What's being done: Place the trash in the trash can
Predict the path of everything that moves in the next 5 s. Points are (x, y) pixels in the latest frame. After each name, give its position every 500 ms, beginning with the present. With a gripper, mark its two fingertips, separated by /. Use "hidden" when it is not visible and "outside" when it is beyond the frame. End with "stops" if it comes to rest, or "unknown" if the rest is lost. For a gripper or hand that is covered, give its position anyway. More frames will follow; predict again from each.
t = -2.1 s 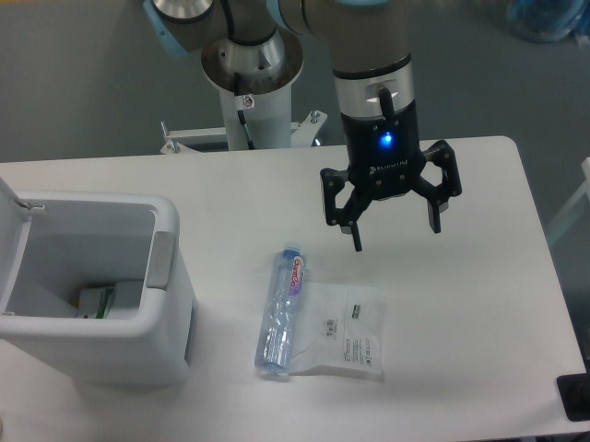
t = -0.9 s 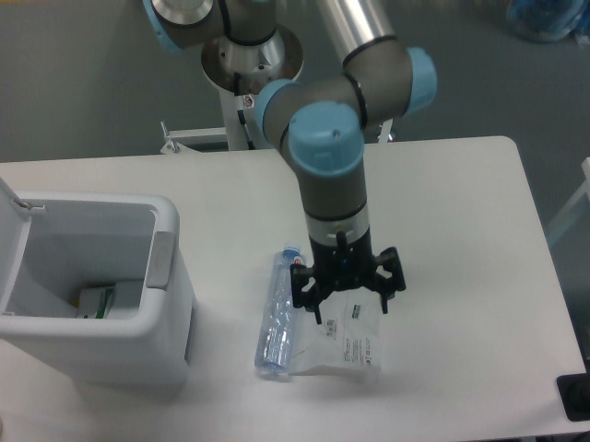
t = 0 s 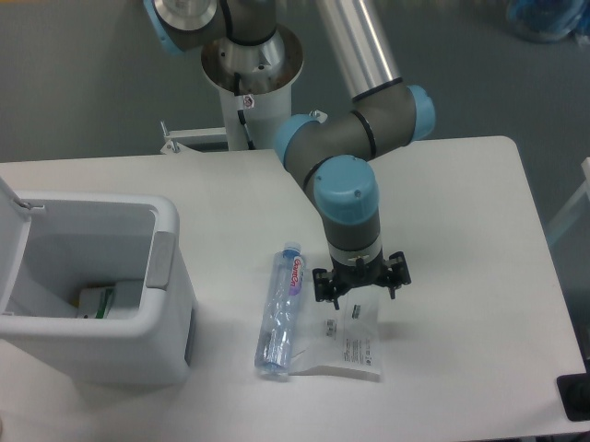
clear plastic bag: (340, 331) (340, 331) (340, 331) (340, 331) (340, 331) (342, 334) (345, 337) (386, 350) (439, 348) (398, 320) (285, 270)
clear plastic bottle: (281, 312) (281, 312) (281, 312) (281, 312) (281, 312) (287, 312) (301, 313) (310, 313) stops
gripper: (393, 293)/(342, 303) (403, 290)/(355, 301) (393, 297)/(345, 307) (386, 302)/(343, 310) (375, 304)/(340, 310) (364, 306)/(351, 308) (364, 306)/(364, 307) (394, 305)/(393, 305) (450, 297)/(448, 297) (430, 262)/(428, 263) (329, 208)/(328, 208)

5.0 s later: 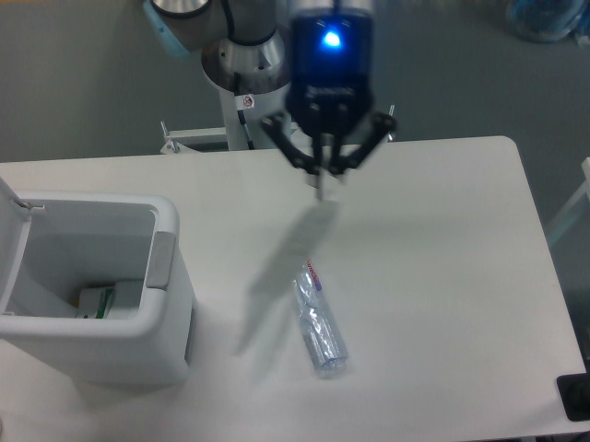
clear plastic bag: (285, 270) (162, 231) (89, 206) (65, 227) (64, 254) (82, 281) (95, 299) stops
gripper: (329, 208)/(328, 208) (194, 180)/(192, 180) (142, 167)/(141, 167) (113, 209)/(111, 209) (113, 225)/(112, 224) (131, 231)/(84, 203) (158, 226)/(98, 201) (337, 236)/(275, 237) (380, 312)/(329, 322) (389, 342)/(338, 354) (377, 345)/(325, 357)

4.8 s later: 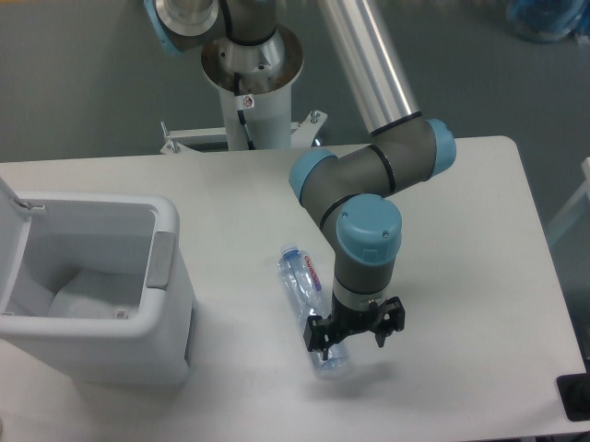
clear plastic bottle: (313, 311) (313, 311) (313, 311) (313, 311) (313, 311) (313, 311) (313, 311) (313, 311) (313, 311) (319, 303) (326, 294)
gripper: (377, 343)/(325, 355) (372, 348)/(321, 360) (360, 354)/(310, 365) (354, 356)/(305, 366) (354, 357)/(305, 367) (353, 357)/(305, 367) (351, 357)/(307, 366) (350, 358)/(311, 365) (347, 358)/(312, 365) (357, 357)/(320, 364) (430, 373)/(381, 386)

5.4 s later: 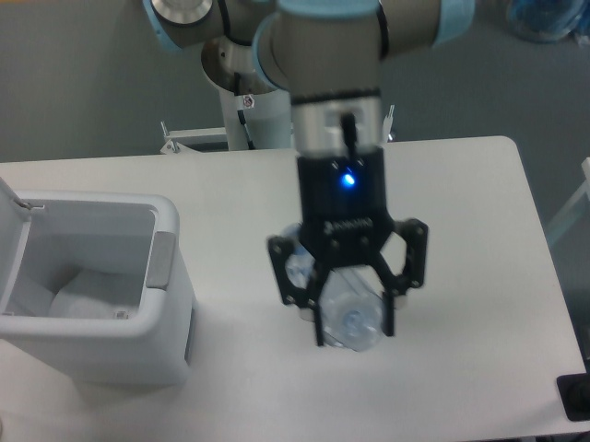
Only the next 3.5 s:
clear plastic bottle: (332, 286) (237, 265) (147, 278) (56, 290) (57, 290) (71, 290) (99, 282) (115, 278)
gripper: (387, 331)/(329, 339) (260, 311)/(195, 311) (116, 325)/(50, 316) (56, 346)/outside (51, 352)/outside (68, 347)/outside (179, 334)/(92, 325) (383, 309)/(300, 318)

